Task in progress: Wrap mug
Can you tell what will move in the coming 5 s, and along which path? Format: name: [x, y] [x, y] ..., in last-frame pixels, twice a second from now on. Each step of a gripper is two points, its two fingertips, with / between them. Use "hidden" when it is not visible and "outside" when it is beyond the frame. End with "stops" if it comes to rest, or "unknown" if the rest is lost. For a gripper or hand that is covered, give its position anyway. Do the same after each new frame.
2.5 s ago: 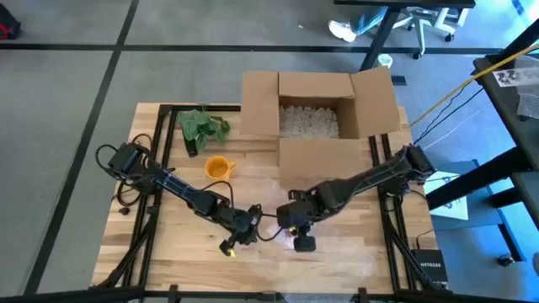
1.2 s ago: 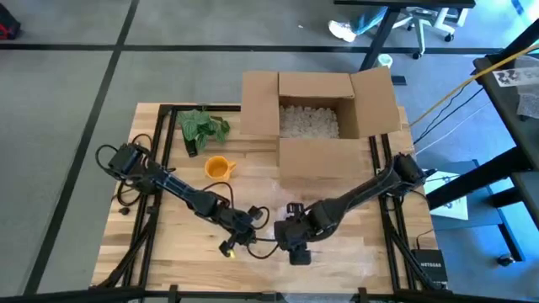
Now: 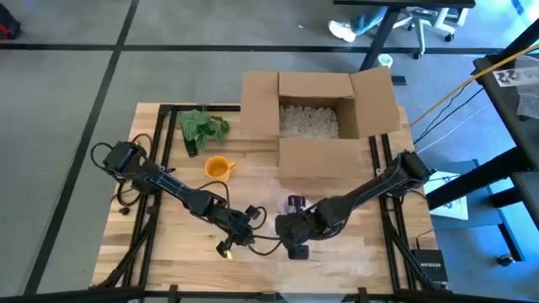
bubble-wrapped red mug: [293, 219] [295, 188] [296, 157] [296, 141] [303, 110] [301, 107] [297, 112] [293, 116] [290, 115] [288, 114] [279, 111]
open cardboard box: [318, 123] [319, 120] [320, 118] [318, 124] [318, 126] [315, 126] [312, 126] [310, 125] [309, 122] [309, 119] [299, 119]
left gripper: [249, 245]/[253, 241] [246, 247]/[250, 243] [243, 249]/[247, 245] [243, 249]/[247, 245] [243, 249]/[247, 245] [242, 250]/[246, 246] stops
right gripper: [288, 227]/[287, 216] [293, 199]/[293, 188] [298, 172]/[299, 160] [297, 156]/[299, 144] [301, 122]/[304, 110] [297, 114]/[300, 103] [290, 114]/[294, 104] [285, 114]/[289, 104] [284, 111]/[288, 102] [282, 109]/[287, 99] [276, 105]/[281, 96]

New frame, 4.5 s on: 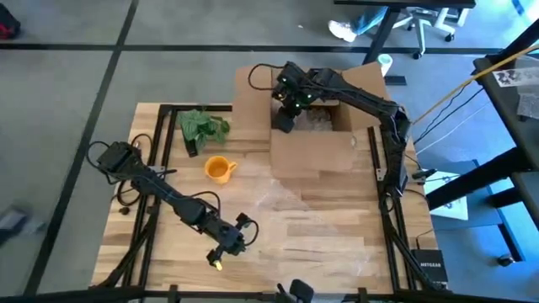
left gripper: [241, 253]/[245, 249] [241, 253]/[245, 249] [241, 253]/[245, 249] [241, 253]/[245, 249] [241, 253]/[245, 249] [241, 253]/[245, 249] [241, 253]/[245, 249] [241, 253]/[245, 249] [239, 248]/[243, 244] [237, 241]/[241, 237] [235, 235]/[238, 231]
right gripper: [282, 109]/[287, 99] [276, 105]/[281, 96] [278, 104]/[283, 95] [277, 109]/[283, 100] [277, 112]/[284, 101] [277, 109]/[287, 96] [277, 109]/[288, 95] [277, 109]/[288, 96] [285, 140]/[292, 126] [294, 179]/[298, 164] [303, 218]/[303, 202]

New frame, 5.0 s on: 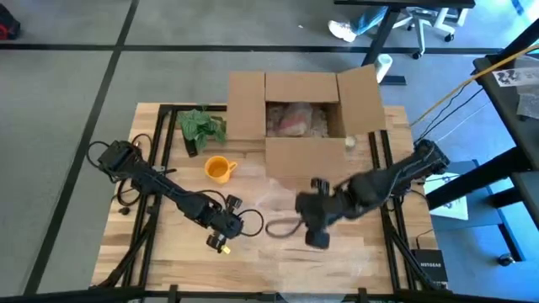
clear bubble wrap sheet: [310, 242] [310, 242] [310, 242] [305, 242] [293, 240] [282, 235] [279, 232] stops
left gripper: [235, 235]/[238, 231] [233, 228]/[236, 223] [232, 221]/[234, 215] [225, 231]/[228, 225] [218, 238]/[220, 232] [211, 240]/[213, 234] [205, 239]/[207, 234] [205, 229]/[207, 221] [208, 201]/[210, 190] [210, 183]/[213, 173] [213, 177]/[215, 169]
right gripper: [303, 218]/[303, 202] [306, 238]/[303, 223] [309, 258]/[303, 245] [305, 258]/[302, 250] [299, 245]/[297, 242] [294, 232]/[293, 228] [296, 228]/[294, 225] [294, 227]/[292, 221] [291, 228]/[288, 219] stops

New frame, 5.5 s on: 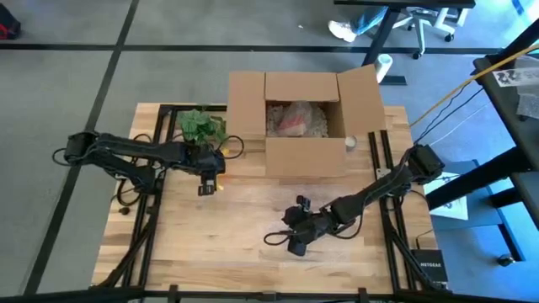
yellow mug: [216, 163] [229, 183] [242, 202] [256, 211] [264, 217] [263, 218] [265, 221] stops
left gripper: [216, 171]/[216, 166] [225, 189]/[227, 184] [235, 206]/[237, 202] [249, 216]/[251, 213] [257, 222]/[260, 219] [256, 223]/[259, 220] [257, 226]/[260, 222] [254, 230]/[258, 223] [249, 233]/[255, 222] [244, 234]/[249, 222] [238, 235]/[243, 223]
right gripper: [288, 226]/[284, 218] [292, 225]/[287, 218] [296, 225]/[291, 218] [308, 223]/[303, 215] [319, 222]/[313, 214] [326, 221]/[320, 213] [327, 221]/[322, 211] [330, 221]/[325, 210] [334, 221]/[329, 208] [335, 221]/[331, 208] [337, 221]/[333, 207]

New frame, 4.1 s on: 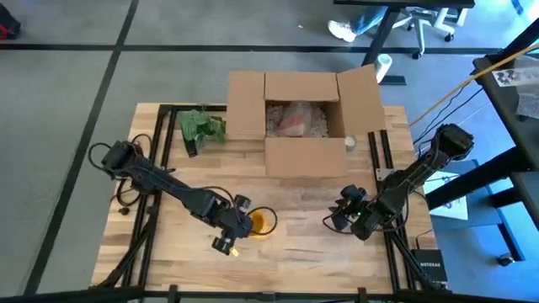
left gripper: [248, 233]/[254, 222] [243, 234]/[248, 222] [237, 235]/[242, 223] [231, 237]/[236, 223] [232, 234]/[237, 221] [233, 234]/[238, 221] [234, 235]/[239, 221] [237, 235]/[241, 221] [243, 232]/[245, 220] [248, 232]/[249, 220] [256, 231]/[257, 219]
right gripper: [334, 221]/[329, 208] [336, 221]/[331, 208] [337, 221]/[333, 207] [339, 221]/[335, 207] [339, 216]/[336, 202] [335, 216]/[332, 207] [330, 215]/[328, 210] [324, 210]/[322, 208] [312, 208]/[310, 206] [295, 208]/[294, 206] [278, 220]/[276, 218]

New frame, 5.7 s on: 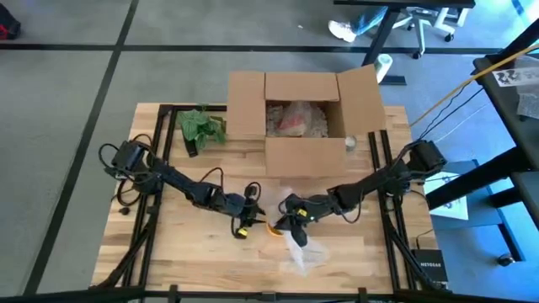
left gripper: [266, 222]/[266, 214] [267, 219]/[268, 211] [268, 216]/[269, 207] [271, 221]/[274, 215] [271, 226]/[275, 219] [271, 226]/[275, 220] [271, 226]/[275, 220] [272, 226]/[276, 219] [275, 226]/[278, 218] [271, 232]/[276, 225] [268, 237]/[274, 231]

